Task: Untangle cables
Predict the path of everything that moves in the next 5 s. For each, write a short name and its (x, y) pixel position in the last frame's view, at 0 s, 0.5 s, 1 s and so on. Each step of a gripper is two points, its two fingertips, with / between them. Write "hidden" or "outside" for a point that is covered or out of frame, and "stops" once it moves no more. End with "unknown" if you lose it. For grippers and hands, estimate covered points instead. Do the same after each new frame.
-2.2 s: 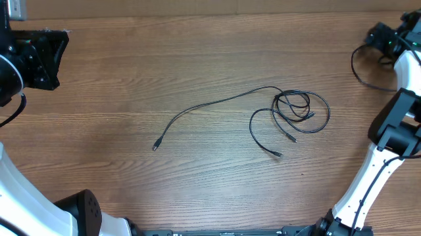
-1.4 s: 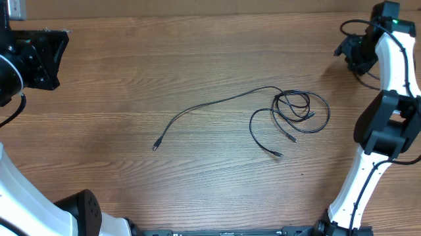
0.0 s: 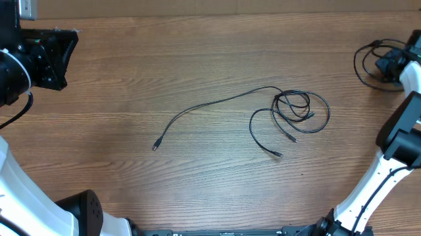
coiled black cable: (383, 65) (378, 65) (372, 66) (370, 66) (366, 67) (363, 68) (360, 68) (357, 68) (372, 68) (394, 66) (414, 63)
robot's left gripper: (76, 36)/(76, 36) (76, 36)/(76, 36) (76, 36)/(76, 36) (80, 36)/(80, 36) (81, 36)/(81, 36) (82, 36)/(82, 36) (83, 37)/(83, 37) (84, 44)/(85, 44) (83, 44)/(83, 44) (83, 44)/(83, 44) (81, 48)/(81, 48)
robot's right gripper: (387, 67)/(387, 67) (349, 68)/(349, 68) (351, 65)/(351, 65) (355, 57)/(355, 57) (336, 70)/(336, 70) (326, 65)/(326, 65) (322, 60)/(322, 60) (318, 69)/(318, 69) (339, 71)/(339, 71) (378, 70)/(378, 70) (405, 77)/(405, 77)

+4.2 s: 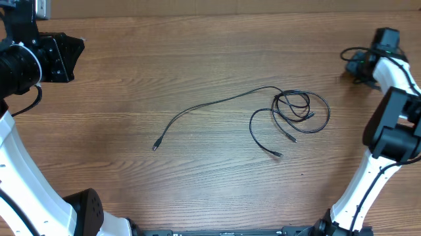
coiled black cable: (382, 68) (402, 65) (414, 63) stops
long black USB cable: (249, 110) (249, 110) (249, 110) (249, 110) (249, 110) (249, 110) (249, 110) (249, 110) (249, 110) (249, 110) (244, 89)
looped black USB cable: (289, 119) (289, 119) (289, 119) (289, 119) (289, 119) (289, 119) (289, 119) (289, 119) (289, 119) (289, 119) (272, 112)
robot's left gripper: (83, 44)/(83, 44) (83, 45)/(83, 45) (78, 49)/(78, 49) (71, 50)/(71, 50) (66, 51)/(66, 51) stops
robot's right gripper: (358, 70)/(358, 70) (387, 72)/(387, 72) (411, 82)/(411, 82) (383, 42)/(399, 54) (309, 69)/(330, 64) (283, 99)/(295, 90) (266, 100)/(276, 90) (268, 98)/(280, 89) (272, 91)/(285, 82) (277, 93)/(277, 93) (277, 63)/(277, 63)

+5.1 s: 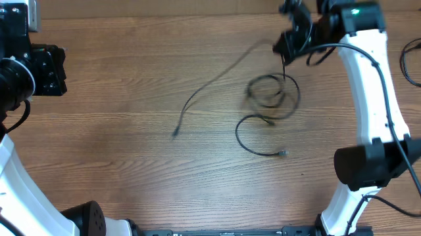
long black USB cable: (243, 84) (260, 50) (256, 39) (237, 46) (284, 43) (264, 36) (274, 38) (284, 41) (273, 41) (279, 46) (273, 98)
looped black USB cable: (268, 110) (270, 73) (262, 66) (240, 75) (299, 79) (275, 49) (284, 55) (293, 62) (280, 64) (287, 77) (283, 122)
robot's left gripper: (64, 53)/(64, 53) (74, 61)/(74, 61) (82, 52)/(82, 52) (154, 38)/(154, 38) (233, 51)/(234, 54) (268, 54)/(269, 56) (242, 40)/(245, 41) (245, 43)/(248, 44) (262, 40)/(267, 40) (278, 55)/(286, 55) (278, 64)/(286, 70)
robot's right gripper: (276, 45)/(276, 45) outside outside outside outside outside outside outside outside outside outside

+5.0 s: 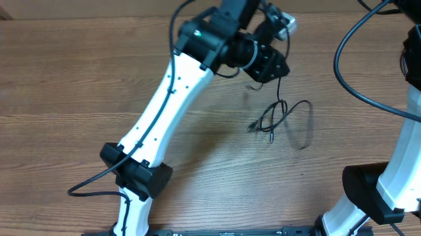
long black USB cable: (273, 98) (267, 96) (262, 94) (257, 92) (257, 92) (257, 92) (257, 92) (257, 92) (257, 92) (257, 92) (249, 85)
looped black USB cable: (283, 122) (272, 123) (261, 124) (253, 124) (253, 124) (253, 123) (253, 123) (253, 123) (253, 123) (253, 123) (242, 92)
robot's left gripper: (278, 64)/(286, 70) (271, 68)/(279, 77) (233, 77)/(244, 84) (207, 85)/(214, 88) (175, 20)/(194, 21) outside outside outside outside/(178, 1) (137, 6)/(172, 10) (130, 7)/(165, 11)
robot's right gripper: outside outside outside outside (280, 28)/(295, 25) (242, 39)/(268, 17) outside (252, 77)/(279, 64) (229, 124)/(248, 112) (242, 122)/(242, 122) (242, 58)/(242, 58)

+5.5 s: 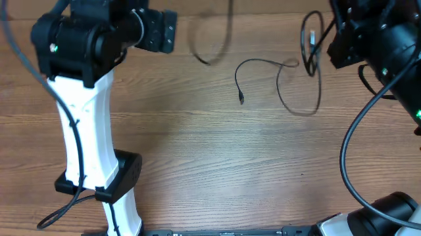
long black USB cable: (289, 75) (298, 79) (304, 78) (307, 76) (307, 75) (311, 76) (317, 73) (316, 68) (313, 67) (289, 73) (201, 58)
looped black USB cable: (280, 29) (326, 42) (333, 35) (340, 28) (343, 27) (350, 29) (365, 24) (366, 18) (358, 12) (349, 21) (375, 43)
robot's left gripper: (137, 17)/(177, 28) (202, 52)/(221, 74) (244, 55)/(255, 82) (288, 74)/(295, 109) (306, 63)/(313, 93) (329, 64)/(337, 89) (342, 76)/(349, 103) (342, 75)/(350, 102) (357, 74)/(357, 75) (309, 72)/(309, 72) (146, 39)/(146, 39)

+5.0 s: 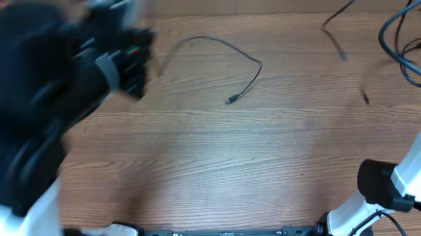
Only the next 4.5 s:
long black USB cable: (201, 58) (158, 92) (153, 87) (151, 88) (151, 94) (151, 98) (152, 100) (152, 100) (155, 95) (168, 79)
looped black USB cable: (375, 43) (398, 36) hidden (419, 117) hidden (416, 88) (415, 96) (413, 101) (412, 93) (412, 93)
robot's left gripper: (146, 39)/(146, 39) (140, 46)/(140, 46) (132, 45)/(133, 45) (131, 43)/(131, 43) (131, 57)/(131, 57) (131, 62)/(131, 62) (131, 64)/(131, 64) (131, 65)/(131, 65) (129, 58)/(129, 58) outside

